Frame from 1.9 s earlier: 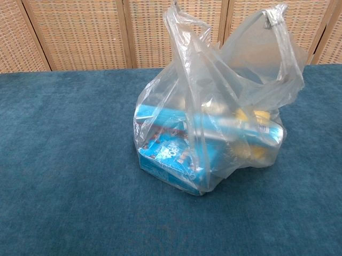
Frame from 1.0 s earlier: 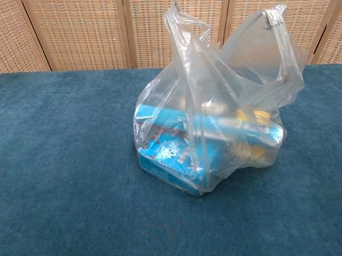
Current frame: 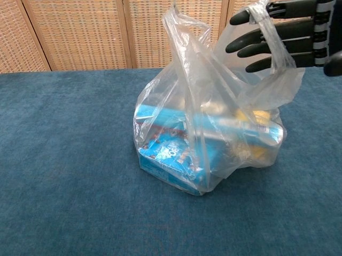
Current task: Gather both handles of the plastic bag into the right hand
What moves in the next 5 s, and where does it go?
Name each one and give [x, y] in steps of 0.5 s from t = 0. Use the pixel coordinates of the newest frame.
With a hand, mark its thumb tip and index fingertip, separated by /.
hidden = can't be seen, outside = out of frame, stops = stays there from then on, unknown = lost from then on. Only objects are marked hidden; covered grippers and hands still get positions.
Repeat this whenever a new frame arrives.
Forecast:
translucent plastic bag with groceries: [214, 108] [211, 111] [208, 112] [209, 110] [209, 108] [211, 107] [213, 105] [214, 103] [215, 101] [214, 99] [211, 97]
right robot hand: [325, 69]/[230, 21] [262, 34]/[198, 29] [224, 10]/[180, 31] [224, 3]/[182, 23] [232, 0]/[191, 18] [248, 0]/[206, 12] [259, 0]/[218, 2] [267, 0]/[226, 0] [270, 0]/[231, 0] [269, 0]/[229, 0] [267, 0]/[226, 0]
left robot hand: outside outside outside outside outside outside [106, 14]/[114, 0] [161, 35]/[175, 0] [187, 34]/[200, 0] [195, 12]/[195, 0] [166, 0]/[161, 0]

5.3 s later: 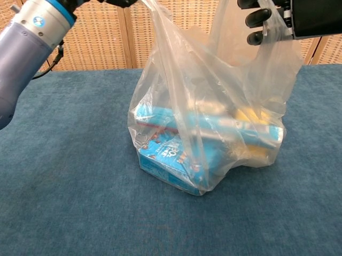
translucent plastic bag with groceries: [209, 96] [206, 92] [204, 88] [202, 86] [202, 87] [201, 88] stops
right robot hand: [265, 0]/[224, 0] [260, 0]/[218, 0] [252, 0]/[211, 0] [242, 0]/[198, 0] [228, 0]/[184, 0] [218, 0]/[173, 0] [209, 0]/[162, 0] [208, 0]/[163, 0] [201, 0]/[156, 0] [197, 0]/[152, 0] [201, 0]/[156, 0]

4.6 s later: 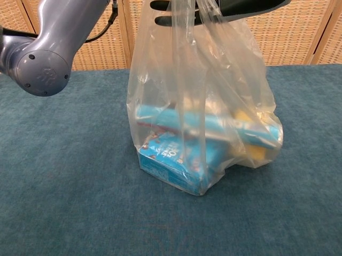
right robot hand: [197, 0]/[151, 0] [202, 0]/[157, 0] [213, 0]/[167, 0] [216, 0]/[170, 0] [209, 0]/[164, 0] [207, 0]/[162, 0] [205, 0]/[160, 0] [205, 0]/[160, 0] [214, 0]/[168, 0] [217, 0]/[171, 0] [205, 0]/[160, 0]

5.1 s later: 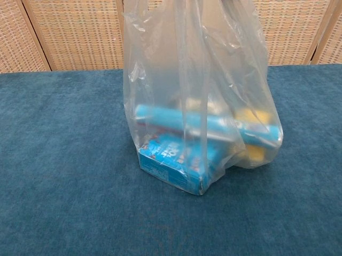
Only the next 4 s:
translucent plastic bag with groceries: [197, 83] [194, 84] [191, 84] [190, 88] [188, 89] [189, 88] [192, 86] [189, 79] [184, 75]
right robot hand: [203, 0]/[157, 0] [192, 0]/[146, 0] [179, 0]/[134, 0] [170, 0]/[124, 0] [163, 0]/[116, 0] [163, 0]/[138, 0] [173, 0]/[159, 0] outside outside

